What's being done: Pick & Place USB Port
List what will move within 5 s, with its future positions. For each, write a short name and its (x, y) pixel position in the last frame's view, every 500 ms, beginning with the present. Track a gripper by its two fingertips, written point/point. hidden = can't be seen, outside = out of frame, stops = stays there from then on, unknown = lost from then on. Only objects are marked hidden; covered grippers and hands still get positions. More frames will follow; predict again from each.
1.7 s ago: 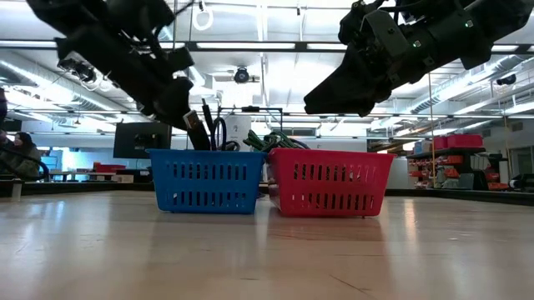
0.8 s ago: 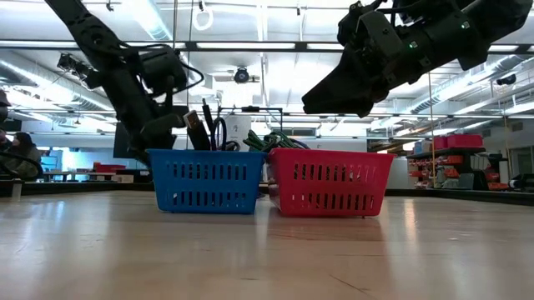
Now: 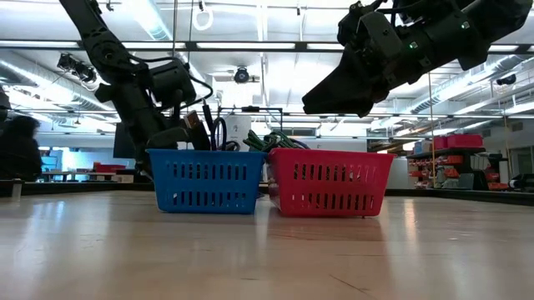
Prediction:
purple coiled USB cable: (220, 193) (236, 139) (251, 84) (261, 42) (263, 19) (263, 8) (269, 12) (272, 15) (273, 22) (273, 15) (277, 17)
robot's left gripper: (174, 205)/(176, 204) (181, 184)/(181, 184) (214, 110)/(215, 109) (246, 48)/(246, 46) (250, 32)/(250, 30) (251, 25)/(252, 23) (258, 34)/(259, 33) (262, 36)/(263, 34) (262, 43)/(262, 42) (261, 34)/(262, 33) (259, 40)/(260, 38)
robot's right gripper: (305, 102)/(306, 110) (305, 102)/(306, 110) (305, 108)/(308, 114) (282, 41)/(285, 53) (286, 2)/(286, 16) outside/(289, 3) outside/(277, 10) outside/(278, 11) (276, 5)/(275, 19) (275, 16)/(275, 28) outside/(278, 13)

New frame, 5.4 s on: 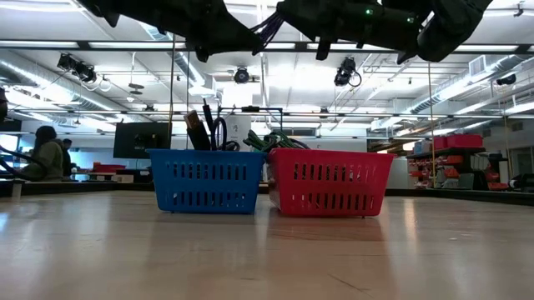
purple coiled USB cable: (279, 18) (296, 35) (336, 55) (336, 88) (337, 116) (329, 134) (316, 144) stops
robot's left gripper: (258, 43)/(259, 39) (240, 67)/(241, 63) (235, 68)/(236, 64) (235, 67)/(236, 64) (235, 68)/(236, 64) (235, 68)/(236, 64) (235, 68)/(236, 64) (218, 93)/(218, 93) (178, 91)/(177, 87) (150, 73)/(141, 66) (150, 75)/(142, 65)
robot's right gripper: (278, 6)/(278, 8) (289, 26)/(289, 27) (326, 48)/(326, 50) (328, 99)/(328, 100) (333, 123)/(333, 124) (328, 123)/(331, 133) (317, 100)/(319, 115) (334, 46)/(333, 56) (401, 114)/(399, 124) (420, 97)/(407, 109) (417, 75)/(406, 95)

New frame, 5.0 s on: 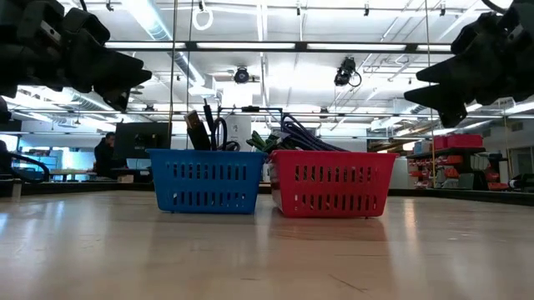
robot's left gripper: (150, 75)/(142, 65) (147, 60)/(138, 50) outside (130, 5)/outside (130, 5)/outside (130, 5)/outside (133, 14)/(123, 1) (138, 72)/(129, 61) stops
robot's right gripper: (417, 75)/(406, 95) (421, 59)/(409, 79) (433, 12)/(420, 37) (436, 2)/(425, 27) (427, 21)/(418, 40) (440, 63)/(422, 76) stops

